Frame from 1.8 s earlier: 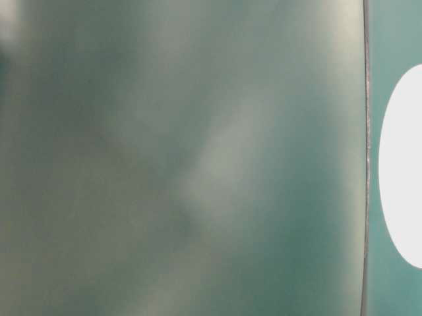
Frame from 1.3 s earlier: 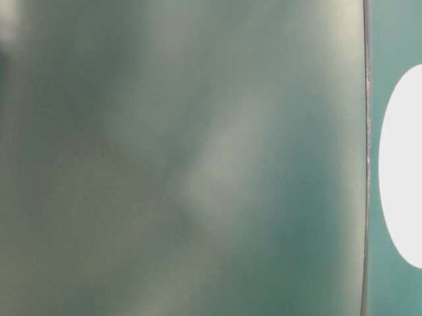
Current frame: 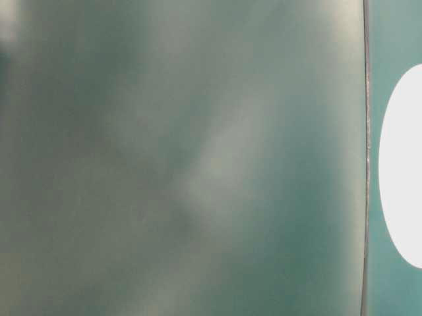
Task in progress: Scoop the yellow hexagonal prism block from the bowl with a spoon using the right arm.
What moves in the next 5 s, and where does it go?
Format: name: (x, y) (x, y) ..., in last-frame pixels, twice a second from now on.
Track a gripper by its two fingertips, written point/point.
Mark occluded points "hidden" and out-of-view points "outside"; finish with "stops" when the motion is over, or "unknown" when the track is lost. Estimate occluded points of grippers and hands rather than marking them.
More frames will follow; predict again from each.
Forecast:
red plastic spoon: hidden hidden hidden hidden hidden hidden hidden hidden (373, 72) (392, 97) (405, 92)
robot's right gripper: outside outside outside outside outside outside outside outside (335, 39)/(331, 51) (359, 84)/(355, 89) (381, 74)/(375, 80)

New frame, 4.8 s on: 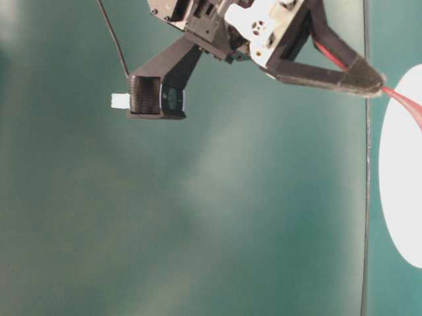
red plastic spoon: (402, 101) (411, 77) hidden (414, 132) (413, 141) (409, 149) (410, 152) (413, 150) (417, 148) (418, 156) (401, 172)
robot's right gripper: (382, 75)/(376, 81) (397, 60)/(388, 65) (420, 68)/(408, 72) (411, 119)/(398, 117) (396, 140)/(384, 136) (387, 142)/(375, 137) (380, 143)/(368, 138) (388, 143)/(375, 138) (408, 144)/(393, 139) (408, 148)/(393, 143) (397, 161)/(383, 154)

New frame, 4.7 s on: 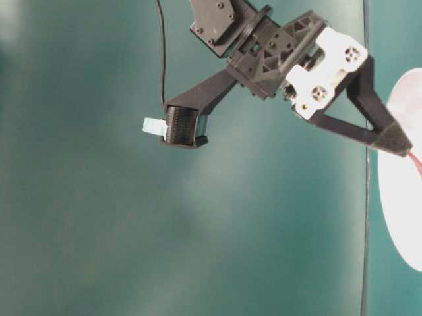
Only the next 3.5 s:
red plastic spoon: (417, 164) (388, 179) (257, 119) (213, 101) (219, 103) (226, 104) (237, 111) (240, 113)
yellow hexagonal prism block: hidden (398, 227) (259, 165) (211, 133) (218, 134) (226, 135) (236, 141) (239, 143)
robot's right gripper: (402, 158)/(387, 151) (359, 161)/(349, 155) (229, 85)/(232, 89) (185, 59)/(193, 66) (195, 62)/(202, 69) (197, 63)/(204, 69) (208, 72)/(213, 77) (209, 73)/(214, 78)

